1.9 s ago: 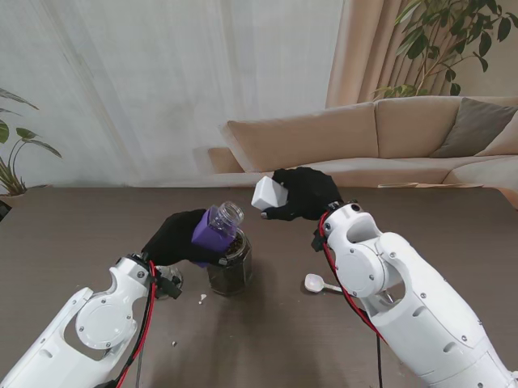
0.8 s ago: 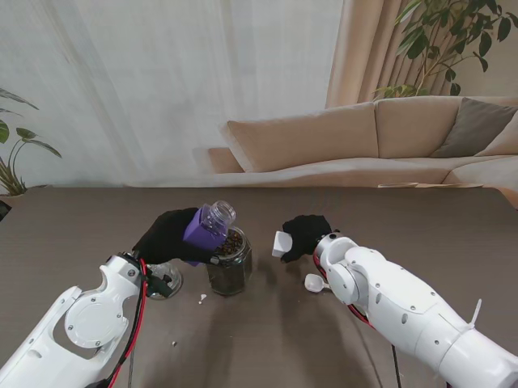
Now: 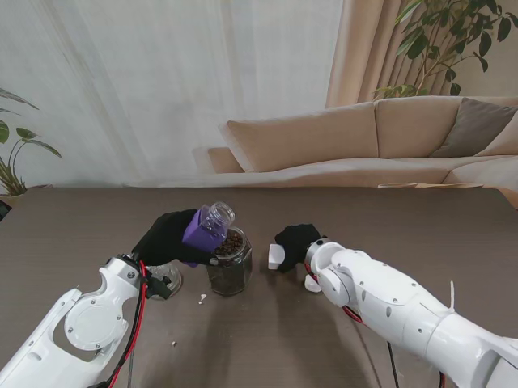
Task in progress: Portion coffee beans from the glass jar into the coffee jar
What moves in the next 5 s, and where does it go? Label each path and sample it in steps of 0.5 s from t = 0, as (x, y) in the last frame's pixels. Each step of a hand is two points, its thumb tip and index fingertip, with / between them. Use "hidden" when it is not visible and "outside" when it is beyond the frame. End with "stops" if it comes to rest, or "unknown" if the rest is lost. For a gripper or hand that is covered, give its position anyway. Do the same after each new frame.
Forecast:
right hand: (280, 270)/(276, 239) (282, 274)/(274, 243) (283, 273)/(274, 244) (288, 267)/(284, 241) (306, 271)/(304, 250) (317, 278)/(314, 259) (327, 285)/(324, 268) (333, 290)/(331, 274) (331, 288)/(328, 276) (330, 290)/(325, 278) (328, 291)/(325, 280)

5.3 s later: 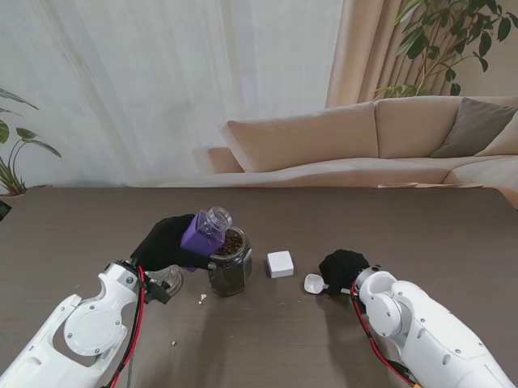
purple jar with clear neck: (204, 238) (204, 238) (204, 238) (204, 239) (204, 239) (203, 240) (203, 240) (201, 239) (198, 238) (195, 239) (188, 244)
white plastic scoop: (330, 288) (330, 286) (329, 286) (327, 288) (327, 288) (325, 289) (325, 287) (324, 276) (318, 254) (294, 223) (263, 221)
left hand: (215, 266)/(203, 220) (215, 266)/(203, 220) (215, 267)/(203, 221) (214, 268)/(203, 221) (214, 268)/(203, 221) (214, 268)/(202, 222) (213, 268)/(202, 222) (211, 268)/(200, 222) (209, 267)/(198, 221) (205, 268)/(194, 222) (200, 271)/(188, 226)
right hand: (327, 292)/(325, 281) (326, 290)/(326, 280) (324, 289)/(325, 280) (321, 289)/(324, 281) (321, 289)/(323, 281) (317, 290)/(320, 280) (317, 288)/(320, 279) (316, 278)/(320, 269) (310, 258)/(314, 248) (286, 228)/(289, 217) (256, 227)/(258, 215)

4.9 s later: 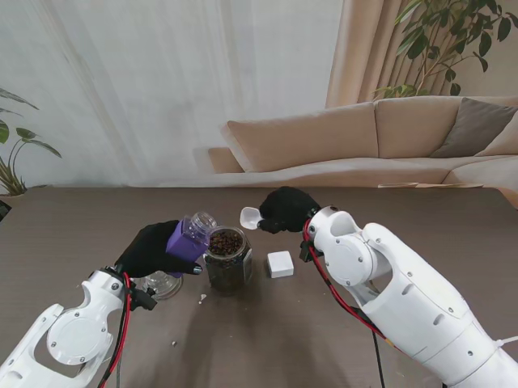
white plastic scoop: (268, 220) (244, 226) (242, 227) (241, 226) (238, 231) (236, 234) (233, 234) (234, 229) (239, 225) (239, 219) (238, 211)
left hand: (201, 271)/(189, 226) (197, 273)/(184, 229) (195, 276)/(182, 230) (197, 276)/(184, 231) (196, 276)/(183, 231) (196, 276)/(183, 231) (196, 276)/(182, 231) (196, 276)/(182, 231) (196, 277)/(182, 234) (199, 276)/(186, 234) (204, 275)/(190, 234)
right hand: (260, 225)/(262, 213) (239, 234)/(240, 221) (237, 235)/(236, 222) (237, 234)/(235, 221) (234, 241)/(231, 227) (231, 243)/(229, 229) (228, 242)/(226, 229) (228, 237)/(227, 224) (234, 233)/(233, 221) (233, 226)/(234, 214) (231, 219)/(233, 206)

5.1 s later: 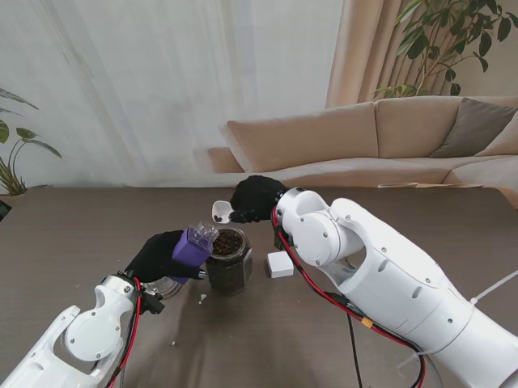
purple jar with clear neck: (193, 251) (192, 247) (190, 245) (190, 242) (192, 242) (194, 244) (195, 245) (194, 245) (191, 245) (185, 246) (181, 247)
white plastic scoop: (238, 209) (230, 214) (224, 214) (222, 212) (222, 212) (222, 214) (221, 215) (222, 213) (224, 213) (231, 218) (236, 222)
left hand: (205, 275)/(191, 234) (204, 271)/(190, 230) (204, 268)/(188, 228) (204, 265)/(188, 225) (206, 265)/(189, 225) (208, 268)/(191, 228) (210, 269)/(192, 229) (209, 269)/(190, 229) (206, 269)/(188, 229) (200, 271)/(182, 230) (197, 272)/(178, 230)
right hand: (231, 217)/(232, 205) (222, 222)/(223, 209) (217, 222)/(217, 209) (215, 221)/(214, 207) (215, 221)/(213, 208) (216, 223)/(213, 210) (216, 227)/(211, 212) (216, 224)/(213, 210) (219, 221)/(217, 207) (226, 227)/(223, 213) (232, 232)/(228, 218)

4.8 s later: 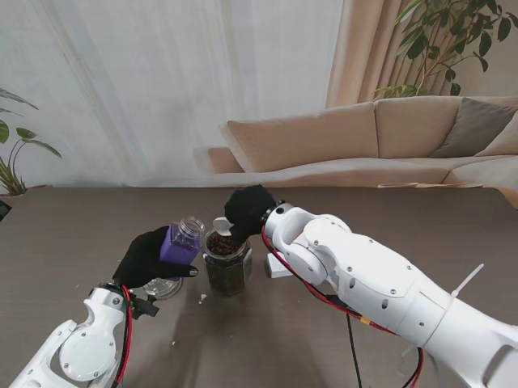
purple jar with clear neck: (181, 247) (182, 246) (184, 246) (184, 247) (185, 248) (187, 252) (191, 249) (197, 245) stops
white plastic scoop: (236, 221) (235, 226) (231, 233) (231, 232) (235, 223) (242, 211) (238, 211) (231, 212) (227, 213) (227, 216) (225, 217)
left hand: (197, 272)/(178, 230) (197, 272)/(178, 229) (199, 272)/(181, 229) (200, 272)/(181, 230) (201, 273)/(182, 231) (202, 276)/(184, 235) (206, 273)/(188, 232) (211, 269)/(193, 228) (215, 268)/(196, 228) stops
right hand: (231, 231)/(227, 217) (231, 236)/(226, 221) (227, 242)/(223, 228) (226, 241)/(223, 227) (229, 231)/(228, 218) (235, 219)/(236, 206) (231, 218)/(231, 205) (224, 220)/(224, 207) (220, 221)/(219, 208) (220, 226)/(217, 211) (218, 229)/(214, 214)

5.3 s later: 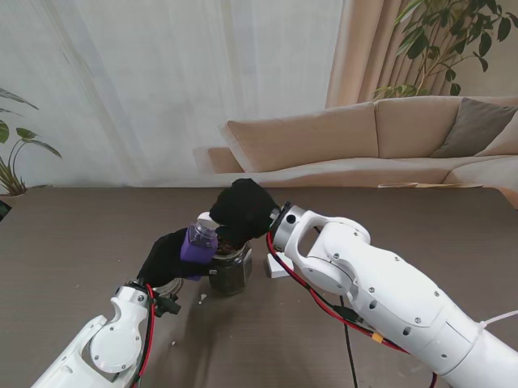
purple jar with clear neck: (199, 249) (197, 250) (188, 253) stops
white plastic scoop: (224, 217) (226, 211) (234, 205) (235, 219) (234, 230) (232, 234) (234, 230) (232, 233) (232, 234) (231, 236) (230, 238)
left hand: (216, 272)/(195, 232) (213, 273)/(193, 233) (204, 277)/(184, 236) stops
right hand: (217, 231)/(212, 216) (219, 220)/(217, 206) (227, 212)/(226, 199) (229, 227)/(226, 213) (228, 239)/(225, 224) (226, 243)/(223, 229) (227, 237)/(227, 224) (225, 241)/(224, 227) (225, 242)/(224, 229) (225, 245)/(223, 231) (223, 247)/(222, 234)

